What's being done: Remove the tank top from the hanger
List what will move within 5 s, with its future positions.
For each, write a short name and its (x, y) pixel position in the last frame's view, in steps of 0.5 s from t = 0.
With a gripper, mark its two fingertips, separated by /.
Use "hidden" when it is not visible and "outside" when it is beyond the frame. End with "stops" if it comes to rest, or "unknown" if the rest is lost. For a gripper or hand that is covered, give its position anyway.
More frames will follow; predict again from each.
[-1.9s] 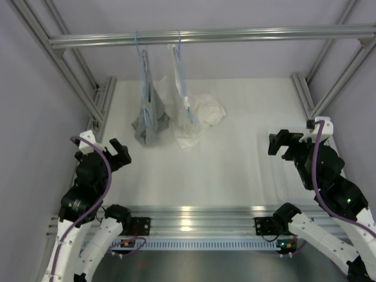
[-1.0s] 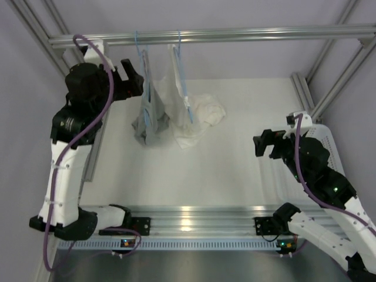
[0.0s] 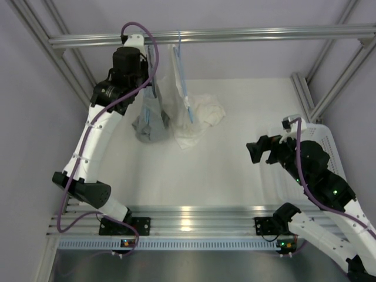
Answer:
grey tank top: (151, 112) (150, 111) (149, 110) (148, 110) (149, 113) (149, 135) (149, 156) (149, 168) stops
light blue wire hanger: (147, 79) (146, 78) (143, 78) (139, 82) (137, 95) (139, 124) (141, 152) (142, 163) stops
robot's left gripper: (143, 75)/(143, 75) (143, 73)/(143, 73) (139, 73)/(140, 73) (133, 74)/(134, 74) (133, 90)/(133, 90) (129, 123)/(130, 123) (125, 157)/(125, 157) (129, 166)/(129, 166) stops
robot's right gripper: (247, 143)/(270, 138) (248, 144)/(270, 138) (249, 144)/(271, 138) (249, 144)/(271, 138) (249, 145)/(271, 139) (226, 151)/(241, 136) (184, 141)/(191, 125) (165, 142)/(176, 128) (161, 138)/(170, 126) (164, 137)/(165, 135) (173, 127)/(173, 126)

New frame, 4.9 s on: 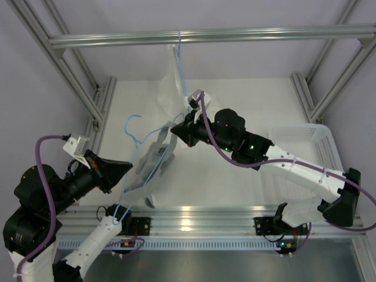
grey tank top: (151, 168) (153, 167) (155, 168) (157, 171) (161, 172) (162, 174) (162, 179) (161, 179) (161, 177) (164, 178) (170, 180)
light blue wire hanger: (144, 163) (144, 164) (143, 166) (142, 169) (144, 170) (145, 172) (142, 165) (139, 128) (125, 103) (110, 93) (98, 97)
robot's left gripper: (131, 163)/(131, 163) (129, 165)/(129, 165) (125, 167)/(125, 167) (123, 173)/(123, 173) (125, 177)/(125, 177) (127, 178)/(127, 178) (122, 177)/(122, 177) (121, 149)/(121, 149) (133, 128)/(133, 128) (113, 120)/(113, 120) (92, 129)/(92, 129)
robot's right gripper: (171, 129)/(171, 129) (180, 120)/(180, 120) (185, 116)/(185, 116) (189, 116)/(189, 116) (193, 117)/(194, 117) (194, 118)/(194, 118) (191, 126)/(191, 126) (188, 142)/(188, 141) (178, 148)/(178, 148) (164, 180)/(164, 180) (199, 152)/(200, 151)

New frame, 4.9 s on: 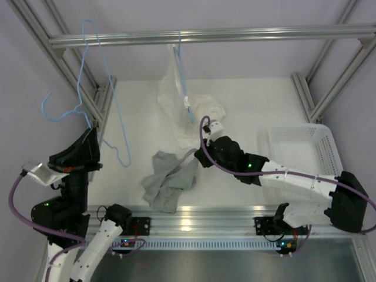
grey tank top: (170, 180) (174, 180) (176, 180) (176, 180) (176, 180) (176, 180) (176, 180) (176, 180) (176, 180) (191, 171) (236, 153)
light blue wire hanger: (96, 96) (111, 104) (126, 94) (129, 77) (126, 75) (125, 78) stops
robot's left gripper: (93, 126)/(93, 127) (108, 125)/(108, 125) (120, 98)/(120, 98) (132, 77)/(132, 77) (123, 77)/(123, 77) (113, 96)/(136, 92) (98, 149)/(119, 140) (95, 157)/(115, 147) (100, 155)/(120, 146) stops
robot's right gripper: (195, 154)/(196, 154) (206, 162)/(216, 158) (205, 160)/(223, 153) (221, 160)/(239, 152) (223, 163)/(241, 154) (214, 171)/(230, 160) (184, 192)/(200, 177) (163, 194)/(174, 176) (165, 187)/(168, 183) (178, 177)/(179, 176) (245, 151)/(246, 150)

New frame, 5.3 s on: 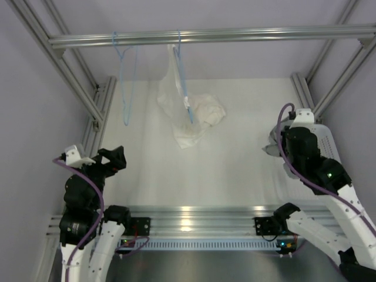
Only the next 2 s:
grey tank top: (285, 144) (299, 156) (295, 170) stops
robot's left gripper: (101, 155)/(121, 146) (104, 154)/(125, 147) (111, 151)/(131, 146) (109, 146)/(132, 141) (103, 151)/(126, 145)
robot's right gripper: (286, 140)/(288, 140) (304, 142)/(307, 143) (294, 127)/(319, 137) (285, 130)/(314, 131) (286, 139)/(314, 141)

